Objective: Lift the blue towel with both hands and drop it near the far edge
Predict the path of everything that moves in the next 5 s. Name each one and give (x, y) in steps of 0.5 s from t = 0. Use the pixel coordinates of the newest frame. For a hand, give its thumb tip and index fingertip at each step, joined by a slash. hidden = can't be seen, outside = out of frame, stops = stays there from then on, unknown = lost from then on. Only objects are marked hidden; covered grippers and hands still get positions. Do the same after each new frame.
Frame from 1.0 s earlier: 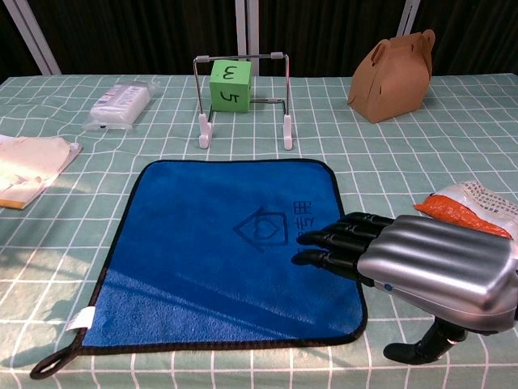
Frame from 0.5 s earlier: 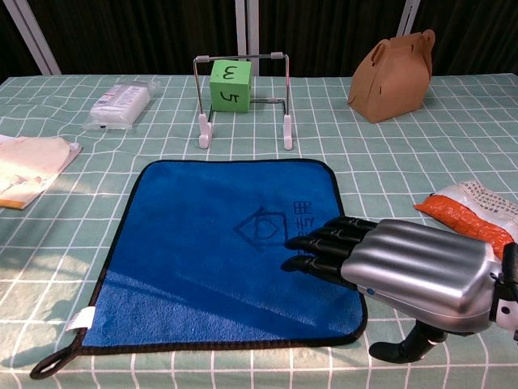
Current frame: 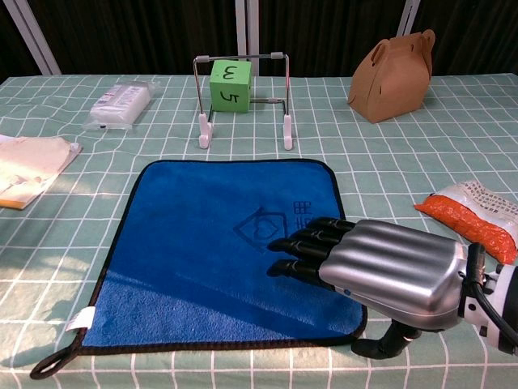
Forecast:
blue towel: (231, 253) (228, 251) (227, 250) (226, 248) (211, 238) (197, 199) (179, 173) (179, 150) (184, 143) (188, 139) (184, 132)
right robot hand: (353, 347)/(268, 273) (333, 313)/(269, 264) (324, 296)/(278, 266) (316, 279)/(299, 269) (271, 219)/(261, 215) (199, 132)/(188, 127) (168, 84)/(159, 79) (182, 60)/(172, 55) (201, 53)/(191, 48) (211, 51)/(202, 45) (226, 49)/(217, 42)
left robot hand: outside outside outside outside outside (35, 199)/(19, 158) (84, 201)/(57, 185) (98, 211)/(65, 202) (91, 214)/(64, 206) (87, 187)/(71, 190) (78, 169)/(65, 168)

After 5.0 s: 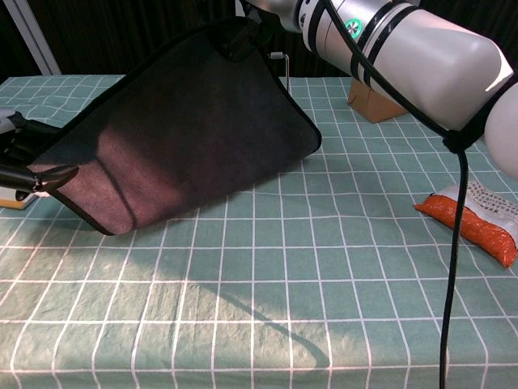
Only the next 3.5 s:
blue towel: (184, 132) (196, 116) (216, 95) (225, 65) (223, 53) (231, 61) (231, 89) (231, 89)
right robot hand: (226, 49)/(217, 42) (277, 37)/(269, 29) (312, 28)/(305, 18) outside outside outside outside (388, 32)/(417, 0)
left robot hand: (78, 169)/(65, 168) (64, 132)/(57, 126) (109, 63)/(97, 58) outside outside outside outside outside

